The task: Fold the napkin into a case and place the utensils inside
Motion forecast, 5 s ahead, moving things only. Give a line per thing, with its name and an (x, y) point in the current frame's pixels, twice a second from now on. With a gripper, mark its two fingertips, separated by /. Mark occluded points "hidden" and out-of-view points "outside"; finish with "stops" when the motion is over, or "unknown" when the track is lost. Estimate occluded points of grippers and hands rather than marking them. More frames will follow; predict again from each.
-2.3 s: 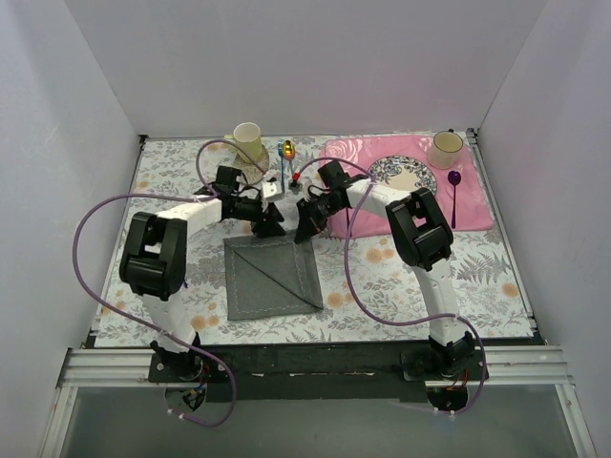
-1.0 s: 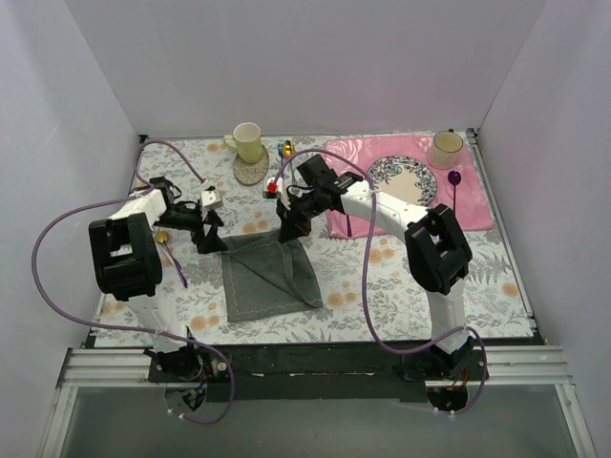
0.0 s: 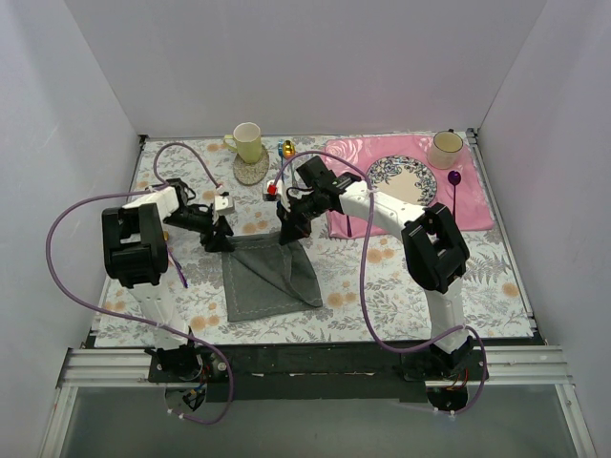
dark grey napkin: (269, 276) (271, 270) (274, 250) (273, 230) (270, 233) (267, 254) (264, 268) (265, 269) (264, 264) (264, 254) (264, 254)
robot's left gripper: (233, 235)/(234, 249) (234, 239)/(234, 241) (233, 225)/(233, 227) (222, 179)/(224, 181) (226, 241)/(227, 244) (223, 269)/(226, 277) (222, 250)/(230, 276) (242, 270)/(245, 284) (239, 273)/(243, 281) (250, 246)/(257, 260) (270, 261)/(276, 276)
robot's right gripper: (280, 241)/(280, 241) (282, 233)/(282, 233) (286, 216)/(286, 216) (288, 172)/(288, 172) (289, 255)/(289, 255) (286, 280)/(286, 280) (296, 291)/(288, 266) (324, 254)/(326, 249) (305, 235)/(305, 234) (307, 211)/(309, 208) (331, 287)/(331, 286)

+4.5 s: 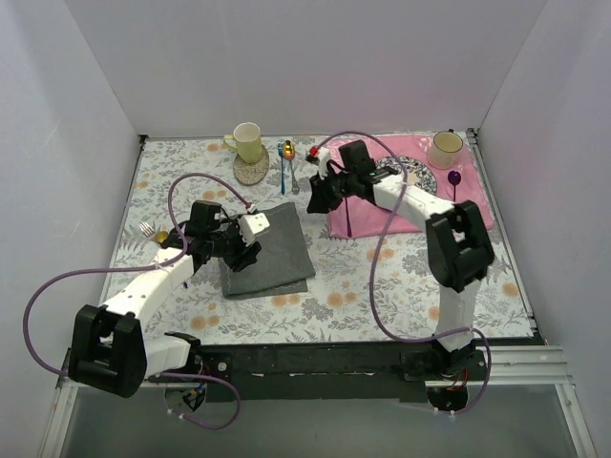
robot's left gripper: (250, 245)/(257, 260) (270, 261)/(276, 276) (269, 263)/(276, 278) (271, 264)/(276, 279) (269, 275)/(272, 287) (265, 282)/(265, 284) (261, 287)/(261, 289) (259, 284)/(261, 295) (227, 273)/(235, 292) (220, 288)/(225, 300) (222, 290)/(223, 293)
robot's right gripper: (307, 211)/(309, 208) (331, 287)/(331, 286) (307, 288)/(307, 288) (302, 287)/(302, 287) (302, 288)/(302, 288) (302, 287)/(302, 287) (302, 287)/(302, 287) (305, 287)/(305, 287) (301, 287)/(297, 272) (304, 288)/(299, 277) (301, 282)/(301, 282)

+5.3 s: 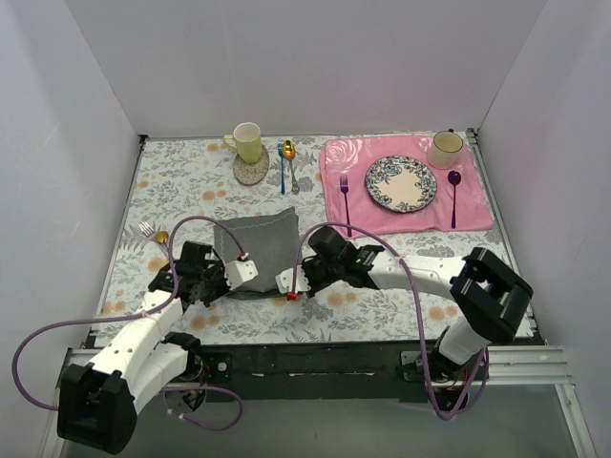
dark grey napkin: (258, 256) (258, 258) (261, 260) (264, 261) (260, 261) (258, 261) (258, 261) (259, 259) (265, 265) stops
robot's left gripper: (221, 288)/(222, 291) (220, 285)/(223, 294) (223, 301)/(224, 303) (212, 265)/(219, 281) (248, 247)/(256, 265) (250, 258)/(259, 275) (248, 262)/(257, 278) (246, 275)/(250, 283) (258, 293)/(259, 297) (237, 226)/(248, 238) (232, 223)/(244, 233)
robot's right gripper: (298, 280)/(298, 280) (299, 292)/(299, 292) (299, 293)/(299, 293) (287, 275)/(285, 259) (304, 232)/(311, 224) (302, 236)/(317, 233) (300, 239)/(311, 240) (310, 240)/(310, 240) (311, 240)/(311, 240) (307, 236)/(314, 229) (307, 233)/(311, 229)

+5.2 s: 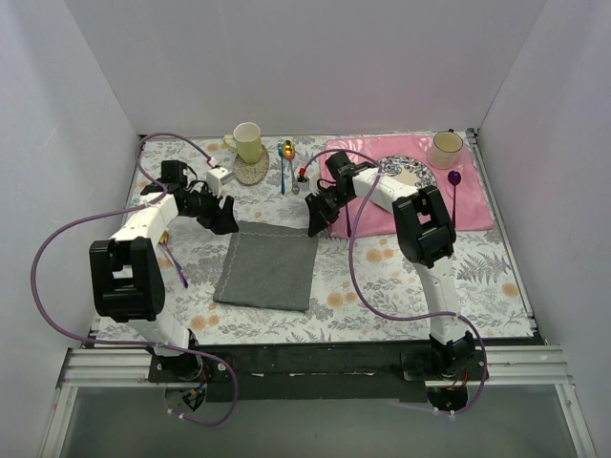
dark grey napkin: (267, 266) (267, 266) (267, 266) (266, 266) (266, 266) (263, 269) (259, 274) (257, 281) (256, 289) (257, 288) (261, 282)
robot's left gripper: (226, 219)/(239, 229) (224, 225)/(237, 234) (224, 223)/(237, 231) (224, 221)/(237, 230) (223, 220)/(237, 229) (215, 220)/(231, 227) (206, 220)/(222, 224) (202, 218)/(218, 223) (205, 223)/(218, 230) (222, 251)/(228, 257) (235, 264)/(240, 270)
robot's right gripper: (309, 234)/(309, 234) (305, 237)/(313, 231) (311, 239)/(327, 239) (304, 237)/(317, 241) (310, 234)/(310, 234) (302, 238)/(302, 238) (292, 250)/(292, 250) (290, 276)/(290, 276) (290, 292)/(290, 292) (292, 292)/(292, 292) (297, 280)/(297, 280)

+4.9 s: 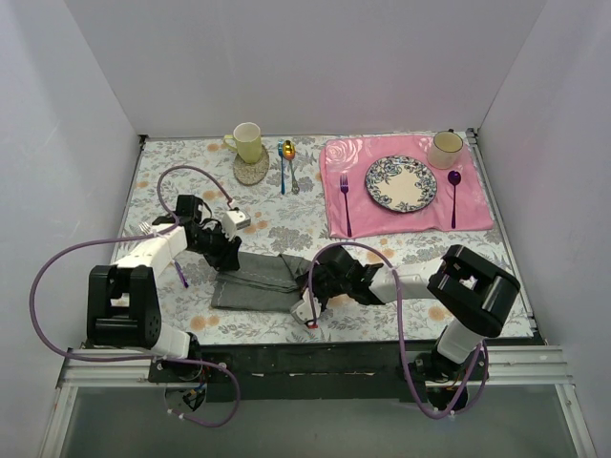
robot's left gripper: (235, 261)/(240, 267) (234, 270)/(239, 275) (240, 271)/(243, 276) (250, 259)/(256, 274) (273, 277)/(275, 294) (277, 282)/(277, 295) (280, 282)/(280, 286) (288, 278)/(288, 281) (286, 285)/(286, 288) stops
robot's right gripper: (297, 281)/(297, 281) (306, 279)/(294, 260) (301, 270)/(299, 254) (309, 278)/(314, 271) (311, 290)/(318, 288) (307, 293)/(315, 294) (307, 299)/(313, 300) (311, 301)/(311, 301) (315, 290)/(321, 291) (302, 256)/(309, 257) (296, 261)/(302, 263)

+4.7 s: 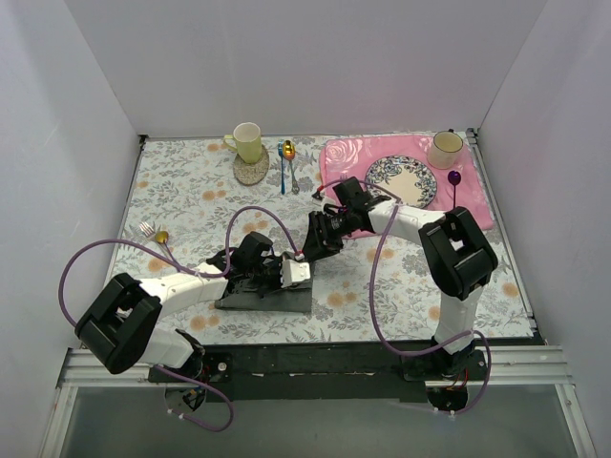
robot's left gripper: (286, 285)/(286, 287) (288, 287)/(288, 289) (289, 288)/(289, 290) (289, 287)/(290, 291) (270, 266)/(274, 274) (287, 254)/(290, 256) (290, 258)/(292, 259) (290, 251)/(293, 252) (295, 259)/(297, 259) (295, 264)/(297, 264) (295, 264)/(297, 264)
robot's right gripper: (300, 258)/(308, 260) (299, 262)/(300, 262) (306, 270)/(306, 270) (307, 285)/(307, 285) (308, 285)/(308, 285) (309, 279)/(309, 279) (309, 276)/(309, 276) (310, 273)/(310, 273) (310, 272)/(310, 272) (307, 256)/(314, 253) (299, 260)/(301, 260)

